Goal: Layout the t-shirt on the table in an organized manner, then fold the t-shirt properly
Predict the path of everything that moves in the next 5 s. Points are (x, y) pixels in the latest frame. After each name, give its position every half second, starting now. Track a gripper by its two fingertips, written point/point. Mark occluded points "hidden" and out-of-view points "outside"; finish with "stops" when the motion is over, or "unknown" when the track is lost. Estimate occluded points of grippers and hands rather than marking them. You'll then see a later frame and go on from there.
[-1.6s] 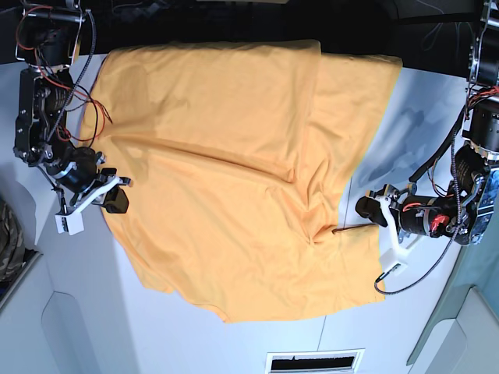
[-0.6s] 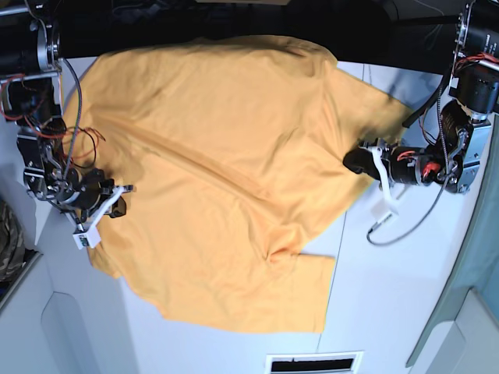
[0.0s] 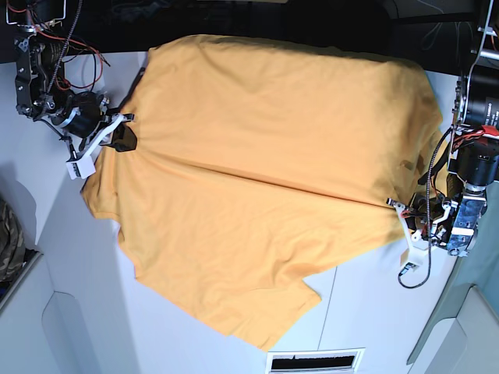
yellow t-shirt: (256, 168) (258, 168) (261, 168) (267, 170) (274, 175) (267, 177) stops
robot's left gripper: (407, 210)/(405, 209) (400, 244)/(396, 242) (404, 171)/(400, 170) (371, 123)/(368, 121) (381, 194)/(378, 192) (365, 198)/(362, 196) (394, 202)/(385, 197) (383, 202)/(374, 196) (378, 173)/(370, 168) (376, 169)/(368, 163) (374, 157)/(366, 151)
robot's right gripper: (136, 150)/(136, 150) (105, 176)/(104, 176) (147, 232)/(147, 232) (150, 221)/(149, 221) (128, 193)/(128, 194) (98, 191)/(98, 191) (53, 172)/(53, 172) (90, 135)/(83, 130) (103, 143)/(103, 143) (107, 201)/(107, 201) (220, 225)/(219, 225)

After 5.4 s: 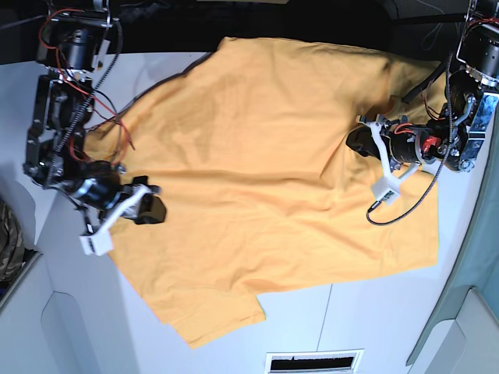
yellow t-shirt: (267, 175) (264, 173) (277, 175) (291, 177) stops
robot's right gripper: (166, 220)/(156, 221) (98, 149)/(84, 144) (120, 164)/(119, 164) (252, 222)/(235, 224) (193, 195)/(175, 195) (205, 167)/(186, 173) (194, 161)/(193, 161) (168, 189)/(168, 189) (109, 178)/(109, 178) (205, 163)/(190, 165) (186, 175)/(184, 176)

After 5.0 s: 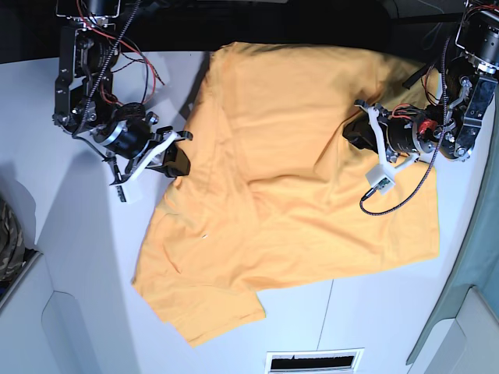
yellow t-shirt: (292, 180) (256, 173) (254, 181) (254, 181) (252, 180) (243, 178) (244, 177) (241, 186) (238, 194) (226, 193) (226, 193)
robot's left gripper: (353, 127)/(345, 119) (356, 130)/(348, 124) (360, 136)/(352, 129) (360, 138)/(352, 132) (360, 139)/(352, 133) (360, 141)/(352, 134) (360, 142)/(352, 136) (379, 160)/(370, 153) (351, 201)/(341, 196) (333, 209)/(318, 200) (388, 169)/(373, 159)
robot's right gripper: (186, 175)/(184, 176) (76, 176)/(75, 176) (49, 165)/(36, 162) (40, 157)/(26, 153) (61, 147)/(60, 147) (8, 135)/outside (24, 167)/(6, 162) (100, 183)/(100, 183) (69, 165)/(69, 165) (40, 163)/(36, 160) (25, 92)/(15, 86)

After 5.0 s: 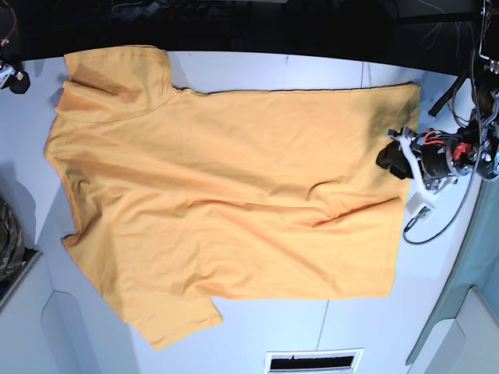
yellow t-shirt: (226, 193) (226, 193) (226, 193) (224, 191) (218, 178) (212, 175) (216, 210) (221, 214) stops
robot's left gripper: (388, 169)/(373, 159) (419, 112)/(404, 105) (405, 94)/(392, 87) (381, 91)/(380, 90) (401, 108)/(399, 107) (393, 110)/(392, 109) (428, 152)/(426, 151) (414, 174)/(412, 174) (415, 169)/(403, 166) (435, 147)/(424, 147) (421, 156)/(405, 157)
robot's right gripper: (25, 92)/(15, 86) (75, 88)/(60, 85) (93, 81)/(79, 77) (92, 71)/(91, 71) (67, 50)/(66, 50) (47, 55)/(46, 56) (35, 131)/(35, 131) (66, 180)/(66, 180) (69, 167)/(55, 162) (33, 128)/(23, 118) (45, 141)/(35, 126)

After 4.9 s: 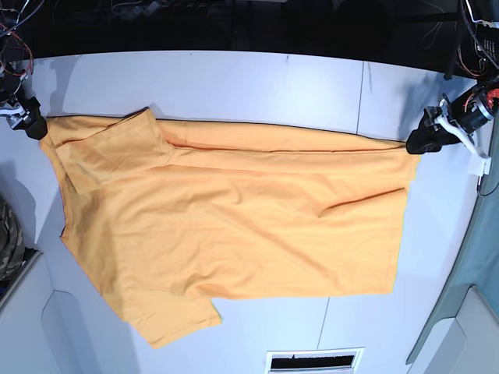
yellow t-shirt: (221, 214) (221, 214) (219, 215) (215, 197) (211, 177) (211, 174) (211, 173) (211, 174) (212, 175) (213, 175) (213, 169)
robot's left gripper: (422, 152)/(406, 153) (424, 166)/(406, 167) (404, 167)/(388, 167) (389, 142)/(388, 142) (397, 109)/(396, 108) (396, 102)/(383, 95) (403, 139)/(390, 129) (398, 164)/(381, 150) (413, 218)/(396, 219) (367, 223)/(365, 223) (382, 222)/(381, 222)
robot's right gripper: (42, 139)/(32, 124) (73, 157)/(63, 143) (78, 156)/(69, 143) (68, 128)/(68, 127) (52, 95)/(52, 95) (55, 99)/(42, 94) (14, 145)/(2, 138) (25, 206)/(12, 196) (45, 203)/(33, 192) (75, 210)/(66, 204) (60, 224)/(59, 224)

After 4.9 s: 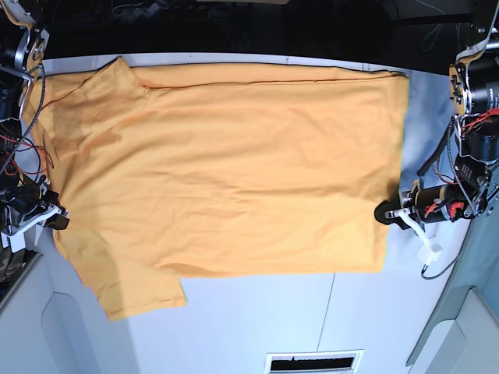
yellow t-shirt: (214, 174) (210, 148) (213, 149) (213, 149) (213, 149) (213, 149) (212, 146) (211, 133) (211, 111) (213, 107) (213, 106)
robot's left gripper: (377, 218)/(376, 218) (401, 188)/(400, 188) (411, 184)/(400, 181) (412, 193)/(398, 188) (405, 212)/(389, 210) (395, 215)/(379, 216) (373, 201)/(372, 201) (416, 184)/(415, 184) (418, 134)/(418, 133) (390, 115)/(381, 110) (390, 115)/(382, 110)
robot's right gripper: (65, 225)/(64, 225) (39, 179)/(37, 178) (37, 182)/(19, 177) (34, 212)/(20, 201) (86, 211)/(71, 203) (115, 212)/(98, 208) (108, 218)/(106, 217) (71, 194)/(69, 194) (62, 131)/(60, 131) (72, 105)/(57, 103) (49, 153)/(34, 150)

